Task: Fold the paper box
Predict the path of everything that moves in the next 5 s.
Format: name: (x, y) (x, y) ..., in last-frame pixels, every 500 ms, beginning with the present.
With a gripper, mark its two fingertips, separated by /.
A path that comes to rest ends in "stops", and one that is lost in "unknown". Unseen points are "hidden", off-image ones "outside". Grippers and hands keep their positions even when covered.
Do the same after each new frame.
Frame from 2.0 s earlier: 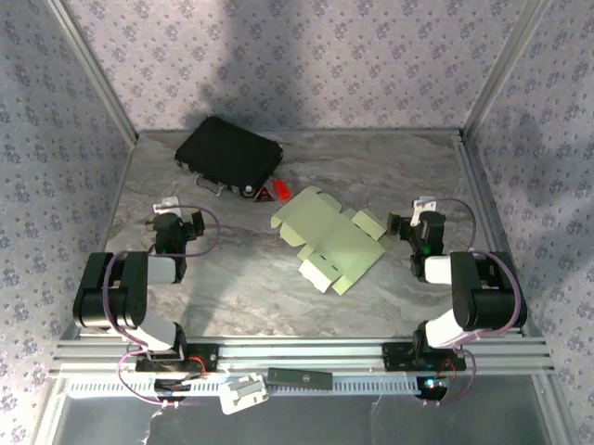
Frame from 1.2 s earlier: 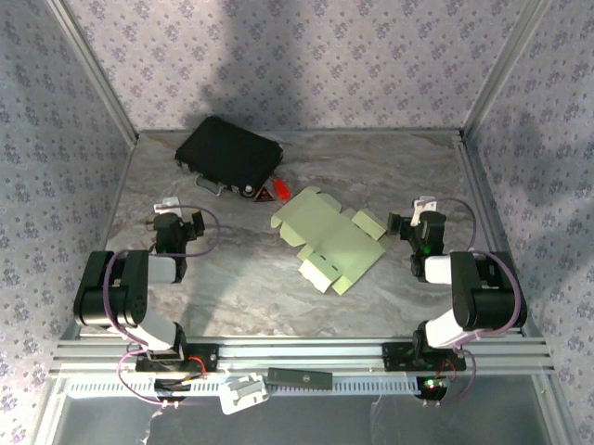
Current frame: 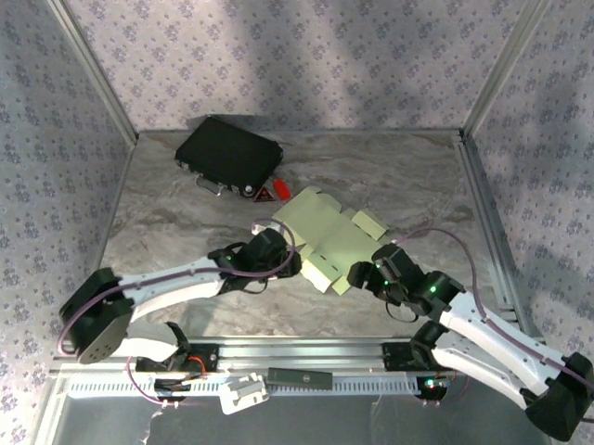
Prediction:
light green paper box: (329, 238) (329, 238) (331, 238) (335, 237) (341, 231) (348, 226) (384, 218) (372, 228) (352, 238) stops
robot's left gripper: (282, 263)/(297, 261) (294, 257)/(308, 255) (289, 233)/(300, 230) (297, 239)/(306, 237) (299, 240)/(307, 238) (297, 240)/(307, 238) (268, 208)/(287, 204) (255, 227)/(270, 224) (244, 247)/(255, 244) (274, 240)/(283, 239) (317, 224)/(326, 217)
robot's right gripper: (353, 275)/(378, 287) (373, 250)/(387, 270) (367, 250)/(378, 267) (363, 247)/(373, 264) (361, 236)/(370, 251) (368, 243)/(368, 244) (400, 196)/(400, 196) (362, 193)/(362, 193) (347, 200)/(347, 201) stops

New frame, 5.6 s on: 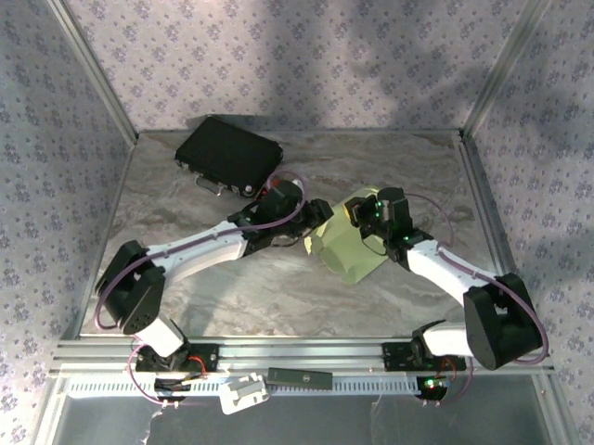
light green paper box: (353, 235) (355, 239) (356, 242) (359, 241) (347, 237) (338, 230) (337, 225) stops
robot's left gripper: (322, 220)/(331, 213) (270, 237)/(277, 233) (297, 247)/(299, 248) (315, 247)/(318, 248) (316, 243)/(320, 245) (294, 226)/(299, 228) (282, 216)/(287, 217) (290, 214)/(294, 215) (305, 215)/(309, 217) (308, 219)/(312, 221) (311, 220)/(315, 222)
robot's right gripper: (345, 204)/(345, 205) (347, 210)/(347, 210) (348, 212)/(348, 212) (347, 210)/(347, 210) (346, 213)/(346, 213) (338, 213)/(338, 213) (336, 197)/(336, 197) stops

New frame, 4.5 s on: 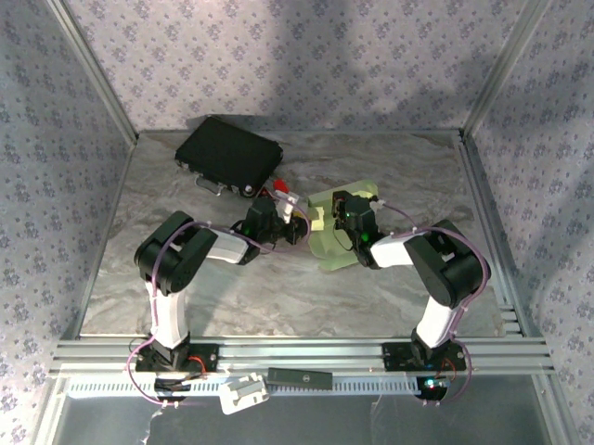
robot's left gripper: (308, 219)/(312, 221) (311, 220)/(315, 222) (312, 218)/(317, 221) (312, 218)/(317, 221) (313, 218)/(318, 221) (313, 217)/(319, 219) (313, 217)/(317, 218) (312, 217)/(318, 218) (307, 211)/(315, 214) (309, 208)/(311, 209) (310, 205)/(310, 205)

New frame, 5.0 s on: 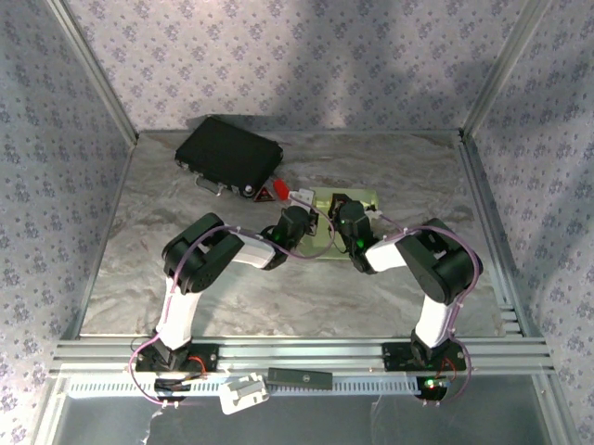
light green paper box: (336, 222) (338, 220) (315, 214) (303, 233) (303, 235) (303, 237) (304, 238) (304, 237) (305, 236) (302, 227) (292, 207)
robot's left gripper: (310, 205)/(310, 205) (308, 203)/(308, 203) (281, 195)/(281, 195) (270, 210)/(270, 210) (272, 215)/(272, 215) (271, 214)/(271, 214) (272, 214)/(272, 214) (272, 214)/(272, 214) (273, 212)/(273, 212) (276, 210)/(276, 210) (262, 191)/(262, 191)
robot's right gripper: (333, 196)/(333, 196) (338, 192)/(336, 209) (364, 156)/(372, 173) (326, 176)/(341, 190) (324, 180)/(338, 193) (311, 185)/(324, 198) (331, 207)/(345, 218) (329, 219)/(342, 229) (329, 217)/(341, 226) (319, 205)/(328, 212) (356, 175)/(363, 179)

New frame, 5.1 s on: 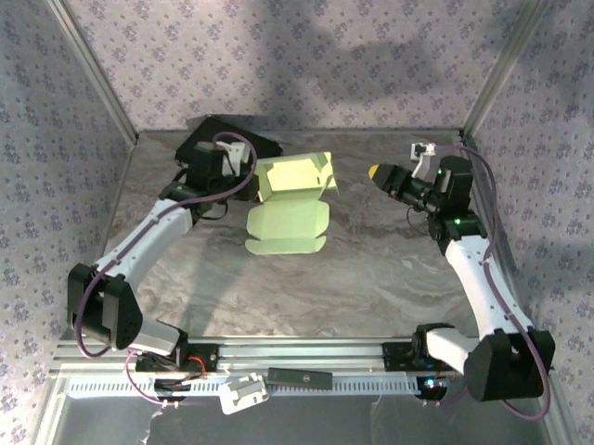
light green paper box: (291, 203) (293, 206) (295, 209) (297, 213) (298, 216) (301, 214) (308, 215) (311, 217) (307, 218) (302, 218) (302, 217)
robot's left gripper: (259, 182)/(259, 182) (272, 179)/(272, 179) (273, 182)/(273, 182) (277, 186)/(277, 186) (277, 187)/(277, 187) (276, 189)/(276, 189) (277, 192)/(277, 192) (280, 195)/(280, 195) (279, 195)/(279, 195) (274, 191)/(274, 191) (273, 191)/(273, 191)
robot's right gripper: (369, 171)/(375, 174) (349, 186)/(352, 185) (339, 184)/(342, 183) (332, 185)/(337, 183) (329, 190)/(335, 187) (327, 187)/(335, 185) (334, 183)/(334, 183) (334, 182)/(342, 181) (335, 177)/(337, 177) (323, 201)/(337, 197) (326, 199)/(335, 196)

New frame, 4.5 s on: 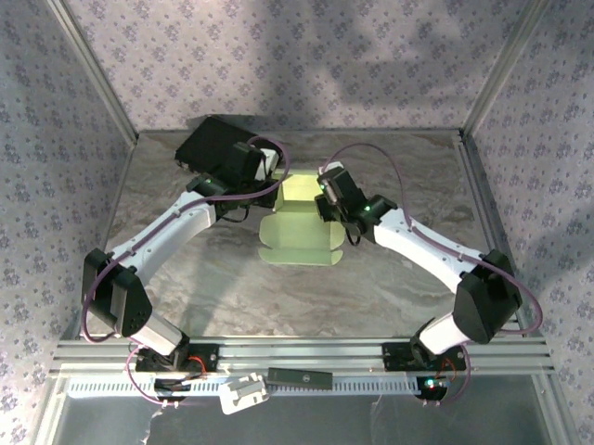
robot's right gripper: (323, 201)/(337, 197) (326, 199)/(335, 197) (326, 193)/(334, 191) (330, 190)/(331, 189) (318, 201)/(334, 198) (324, 194)/(330, 194) (329, 197)/(330, 197) (328, 201)/(329, 201) stops

